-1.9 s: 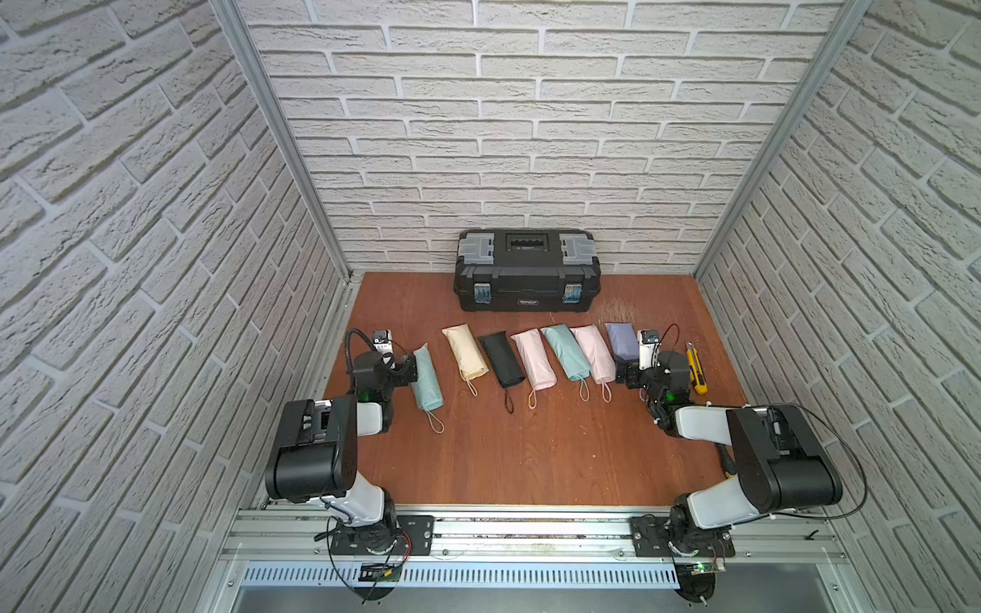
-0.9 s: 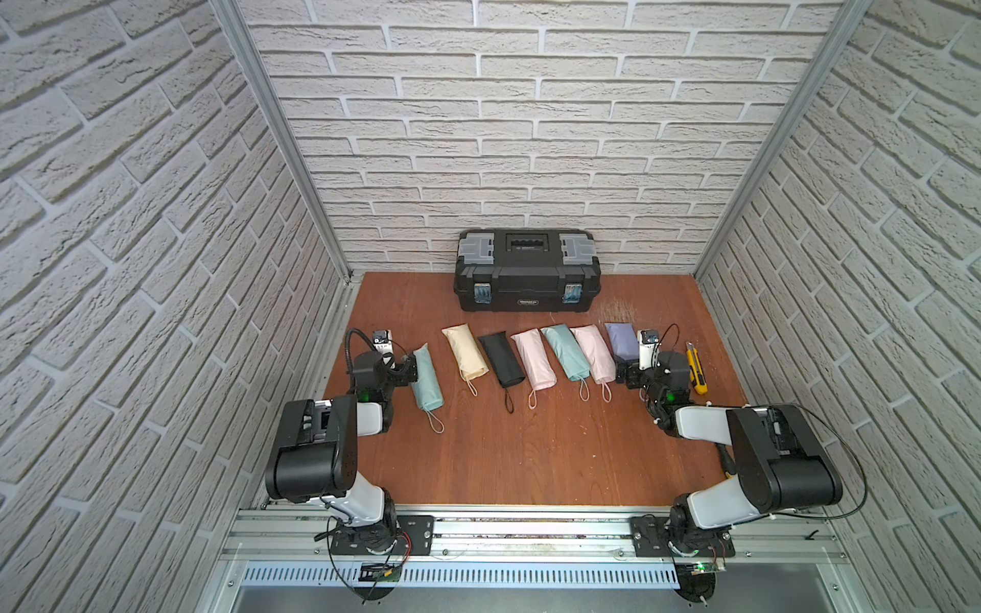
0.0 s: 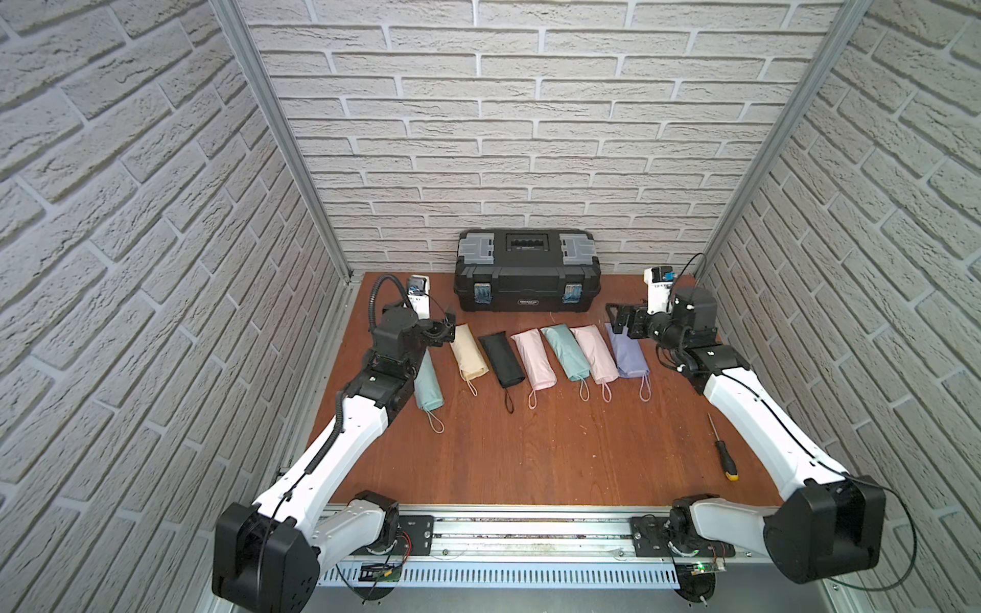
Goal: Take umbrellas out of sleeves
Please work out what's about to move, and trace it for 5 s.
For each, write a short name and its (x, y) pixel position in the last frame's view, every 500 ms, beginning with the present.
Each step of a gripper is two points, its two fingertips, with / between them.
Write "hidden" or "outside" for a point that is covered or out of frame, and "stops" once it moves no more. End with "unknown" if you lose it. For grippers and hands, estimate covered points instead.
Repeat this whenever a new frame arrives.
mint green umbrella sleeve: (426, 379) (426, 379) (426, 379) (426, 379) (428, 380) (438, 388) (456, 405) stops
mint green folded umbrella: (428, 383) (428, 383) (428, 383) (428, 383) (429, 384) (439, 392) (457, 409) (461, 412) hidden hidden hidden
robot's left gripper: (408, 303)/(448, 308) (392, 345)/(431, 337) (396, 375)/(430, 361) (406, 375)/(436, 362) (413, 386)/(440, 377) (429, 389)/(445, 384) (448, 412)/(466, 404) (438, 398)/(468, 385) (392, 403)/(417, 378) (388, 406)/(413, 381) (385, 410)/(411, 386)
robot's right gripper: (607, 305)/(641, 303) (618, 346)/(649, 363) (562, 375)/(596, 377) (535, 394)/(568, 389) (534, 394)/(567, 389) (534, 396)/(567, 391) (533, 404)/(566, 397) (515, 426)/(544, 412) (472, 455)/(495, 437) (467, 459)/(482, 449) (469, 460)/(481, 452)

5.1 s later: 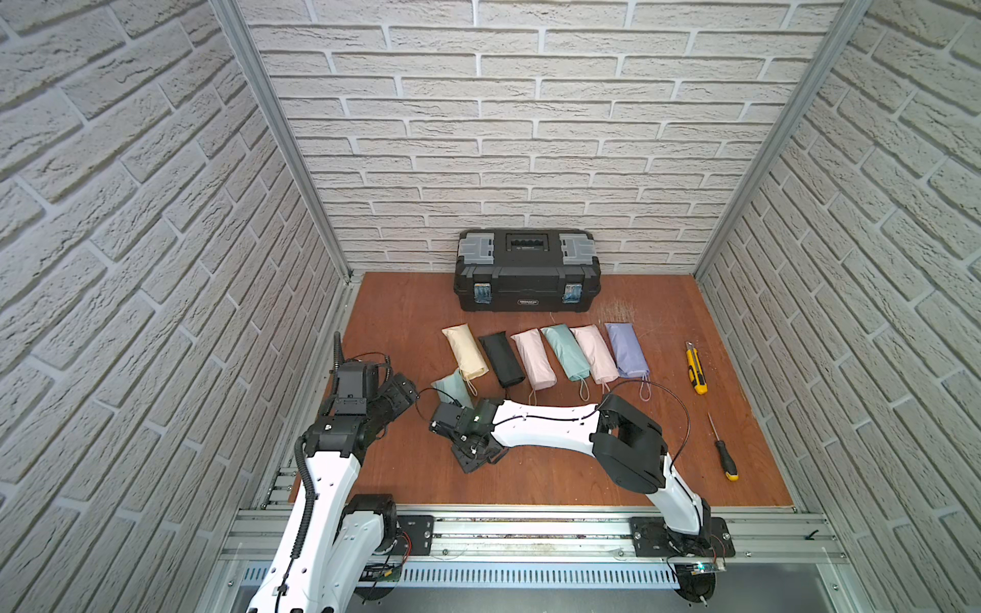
mint green umbrella sleeve: (458, 402) (458, 402) (460, 404) (462, 408) (469, 414) stops
robot's left gripper: (384, 410)/(411, 386) (384, 411)/(411, 387) (387, 411)/(413, 388) (400, 412)/(430, 388) (412, 410)/(443, 389) (420, 411)/(451, 392) (429, 421)/(447, 408) (438, 397)/(454, 384) (441, 398)/(454, 389) (449, 396)/(450, 396) (450, 394)/(450, 394)
robot's right gripper: (469, 460)/(480, 452) (477, 455)/(478, 455) (485, 450)/(486, 450) (502, 447)/(502, 447) (519, 445)/(519, 445) (527, 442)/(527, 442) (523, 437)/(523, 436) stops

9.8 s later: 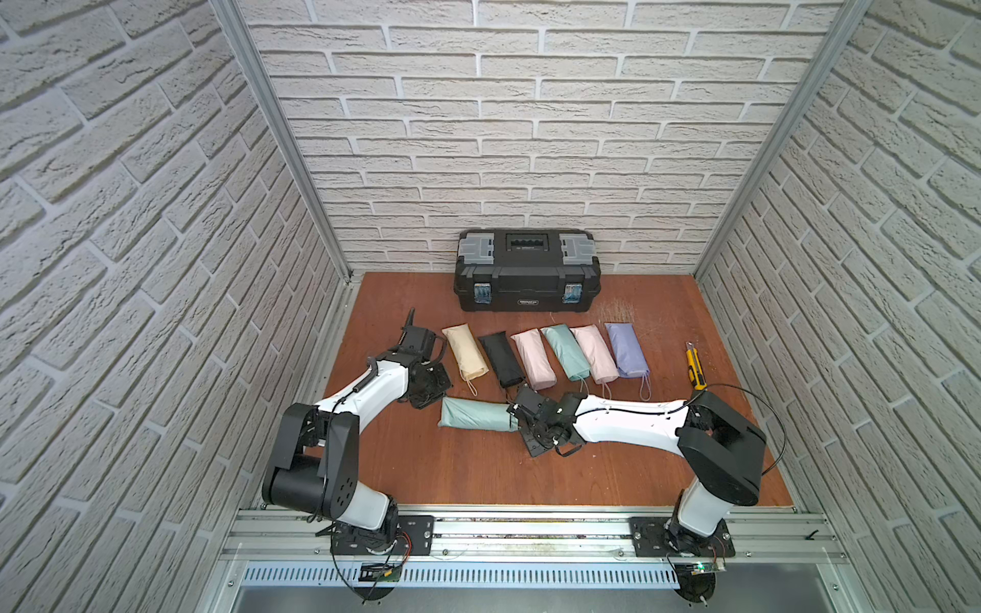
robot's left gripper: (442, 394)/(442, 394) (441, 394)/(441, 394) (440, 394)/(440, 394) (438, 394)/(438, 394) (421, 396)/(441, 384) (432, 411)/(445, 401) (436, 418)/(449, 410) (442, 412)/(450, 408) (450, 413)/(454, 411) (450, 408)/(450, 408) (445, 401)/(445, 401)

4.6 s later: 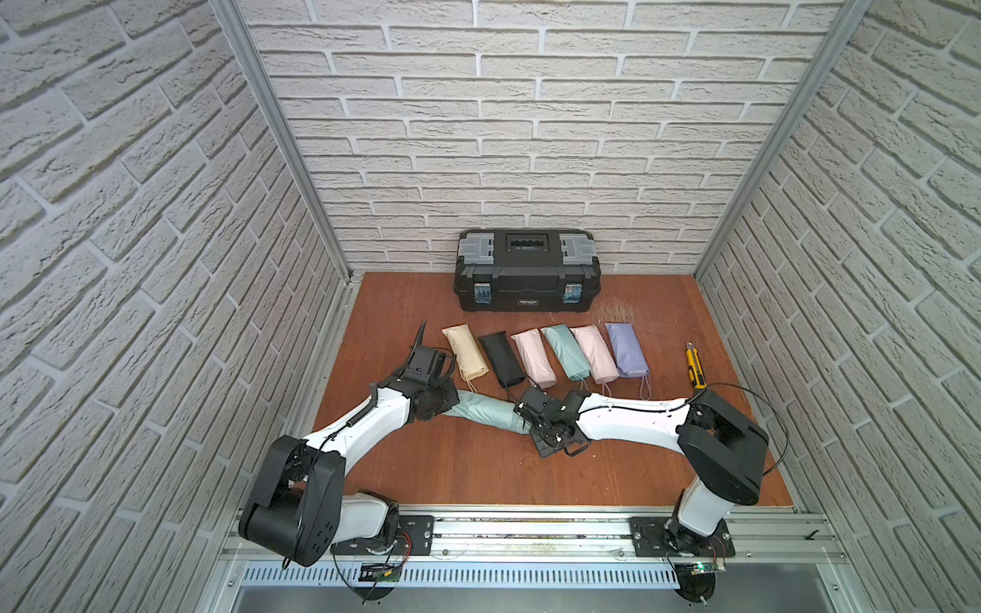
mint green umbrella sleeve: (481, 409) (478, 409) (475, 409) (473, 409) (471, 409) (470, 409) (468, 409) (463, 408) (459, 406) stops
robot's left gripper: (449, 402)/(449, 402) (443, 401)/(443, 401) (437, 403)/(437, 403) (433, 401)/(433, 401) (431, 401)/(431, 401) (429, 399)/(429, 399) (427, 399)/(427, 399) (424, 397)/(424, 397) (421, 396)/(421, 396) stops

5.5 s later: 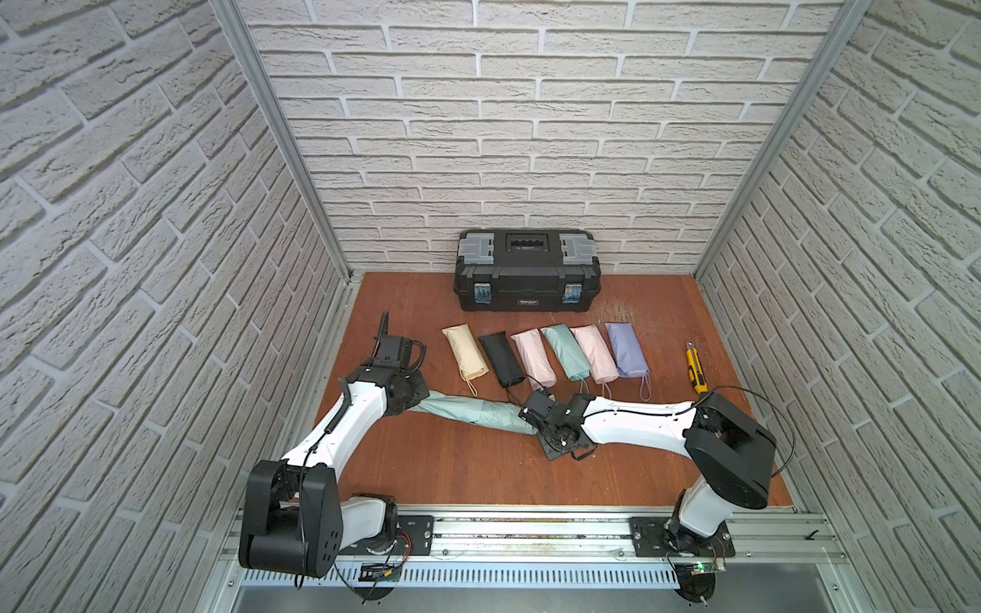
mint green umbrella sleeve: (449, 406) (444, 405) (441, 405) (437, 400) (433, 388) (427, 377) (427, 359) (427, 348) stops
robot's left gripper: (414, 397)/(414, 397) (411, 394)/(411, 394) (408, 389)/(408, 389) (407, 381)/(407, 381) (409, 356)/(409, 356) (403, 348)/(403, 348) (404, 325)/(404, 325) (401, 313)/(414, 319) (444, 336)/(456, 337) (449, 356)/(461, 354) (432, 363)/(445, 360)
robot's right gripper: (559, 441)/(559, 441) (559, 441)/(559, 441) (559, 441)/(559, 441) (548, 445)/(570, 435) (549, 438)/(576, 426) stops

